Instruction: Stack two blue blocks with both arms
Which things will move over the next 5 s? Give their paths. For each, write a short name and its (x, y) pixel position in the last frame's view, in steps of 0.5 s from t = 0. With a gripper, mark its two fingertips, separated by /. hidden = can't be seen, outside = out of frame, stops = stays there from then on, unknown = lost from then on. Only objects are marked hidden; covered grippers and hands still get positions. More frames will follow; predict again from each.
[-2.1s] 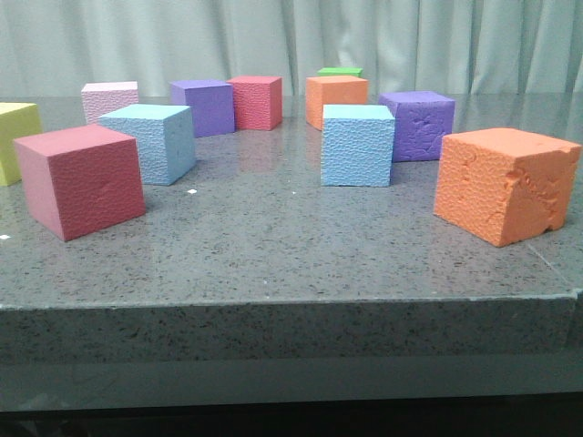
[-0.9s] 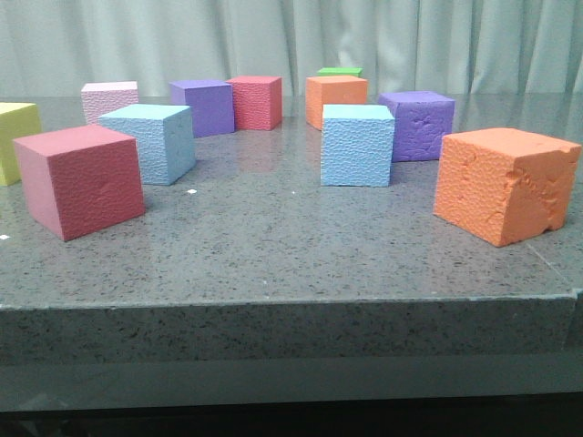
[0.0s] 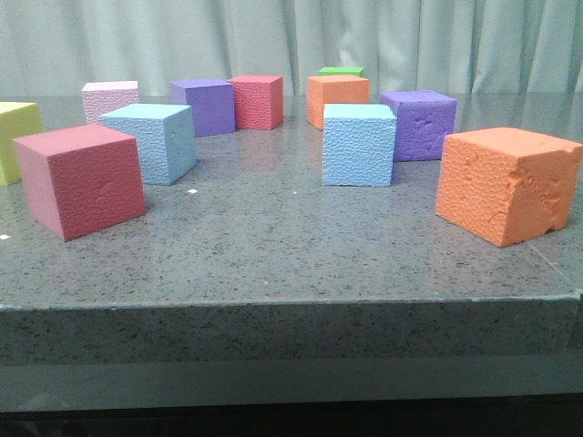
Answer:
light blue foam block: (357, 145) (357, 145) (357, 145) (357, 145) (357, 145) (357, 145) (357, 145) (335, 151) (307, 160) (279, 168) (272, 172)
robot's right gripper: outside outside outside outside outside (318, 4)/(393, 26) (307, 77)/(378, 96) (311, 96)/(364, 109) (259, 53)/(317, 71) (210, 100)/(275, 118) (203, 112)/(289, 134)

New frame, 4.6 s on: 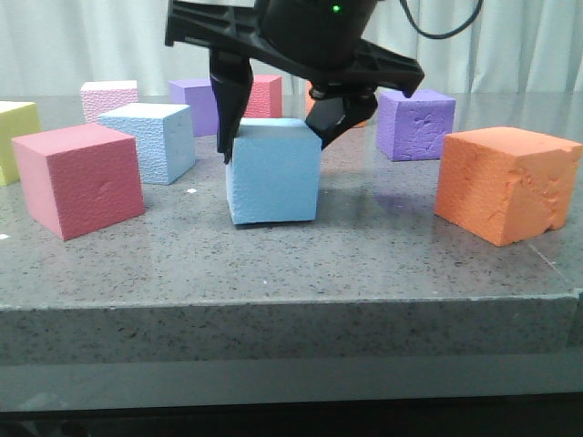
light blue foam block: (148, 143) (148, 143) (148, 143) (148, 143) (148, 143) (148, 143) (148, 143) (148, 143) (148, 143) (149, 128) (156, 63)
robot's left gripper: outside outside outside outside outside outside outside (122, 17)/(177, 15) (136, 77)/(191, 76) (145, 87)/(185, 86) outside
robot's right gripper: (216, 116)/(281, 132) (203, 83)/(290, 106) outside/(373, 4) outside outside outside outside outside stops

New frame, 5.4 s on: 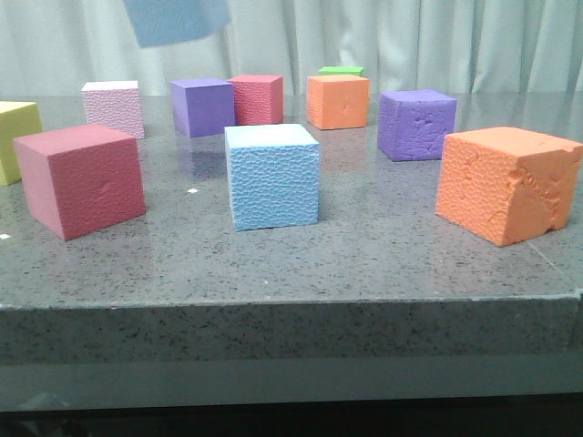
light blue foam block: (176, 4) (216, 29) (254, 53) (255, 74) (260, 93) stops
robot's left gripper: outside outside outside (250, 17)/(301, 9) (249, 1)/outside outside outside outside outside outside outside

